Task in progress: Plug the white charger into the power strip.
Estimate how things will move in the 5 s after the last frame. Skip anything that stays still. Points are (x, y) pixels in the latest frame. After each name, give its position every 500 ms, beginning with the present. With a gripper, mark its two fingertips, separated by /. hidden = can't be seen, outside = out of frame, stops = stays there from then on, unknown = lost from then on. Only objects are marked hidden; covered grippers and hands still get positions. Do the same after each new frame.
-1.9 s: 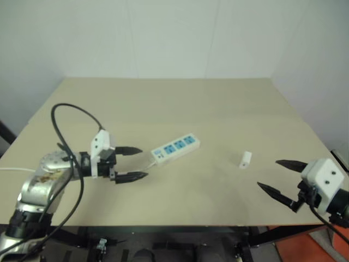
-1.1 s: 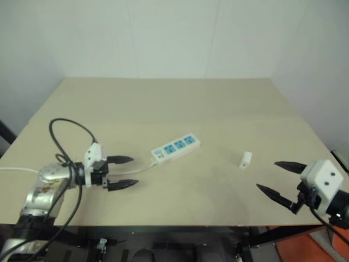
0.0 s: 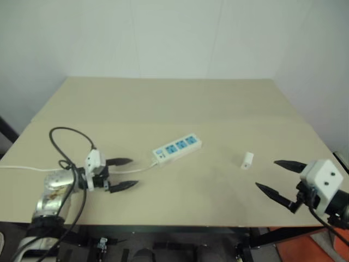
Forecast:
white power strip with blue sockets: (177, 150) (176, 150) (176, 150) (178, 150) (179, 149) (185, 150) (194, 167) (198, 180) (202, 182) stops
white charger: (247, 160) (246, 160) (246, 160) (247, 161) (249, 161) (253, 164) (252, 164) (251, 164) (250, 163) stops
left gripper: (133, 160)/(139, 181) (147, 136)/(158, 155) (150, 131)/(162, 149) (151, 135)/(164, 151) (161, 143)/(172, 157) (170, 147)/(180, 160) (177, 160)/(183, 177) (181, 168)/(183, 188) (185, 170)/(188, 190) stops
right gripper: (274, 162)/(255, 182) (268, 160)/(249, 180) (270, 152)/(248, 169) (269, 151)/(246, 167) (268, 152)/(245, 168) (268, 152)/(244, 169) (267, 152)/(244, 170) (262, 151)/(244, 172) (252, 156)/(256, 180) (244, 159)/(258, 178) (237, 160)/(254, 172)

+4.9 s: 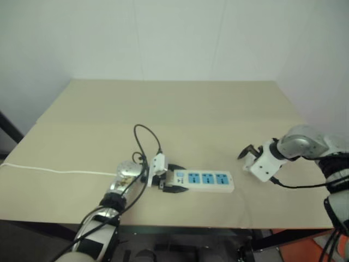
white power strip with blue sockets: (204, 181) (202, 180) (201, 180) (200, 180) (195, 180) stops
white charger: (249, 162) (246, 163) (230, 157) (214, 151) (189, 157) (185, 162) (183, 165) (183, 165) (182, 167) stops
left gripper: (187, 169)/(189, 189) (185, 170)/(188, 189) (184, 170)/(187, 189) (182, 169)/(185, 189) (178, 169)/(181, 188) stops
right gripper: (237, 159)/(255, 173) (238, 163)/(249, 168) (223, 154)/(227, 162) (209, 144)/(206, 154) (184, 150)/(180, 159) (181, 155)/(177, 164) (179, 158)/(175, 166) (178, 158)/(175, 166) (178, 160)/(175, 169) (179, 162)/(177, 171) (180, 163)/(177, 175)

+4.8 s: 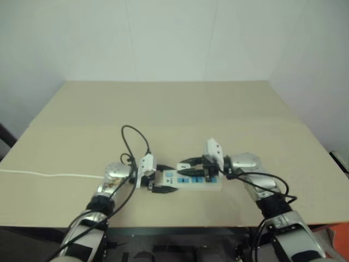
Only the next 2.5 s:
left gripper: (176, 169)/(178, 189) (176, 170)/(178, 189) (176, 170)/(178, 190) (172, 166)/(173, 187) (154, 150)/(153, 174) (141, 144)/(147, 166)
right gripper: (179, 162)/(177, 171) (180, 163)/(176, 180) (182, 163)/(178, 184) (195, 157)/(190, 177) (219, 157)/(211, 177) (250, 153)/(237, 175)

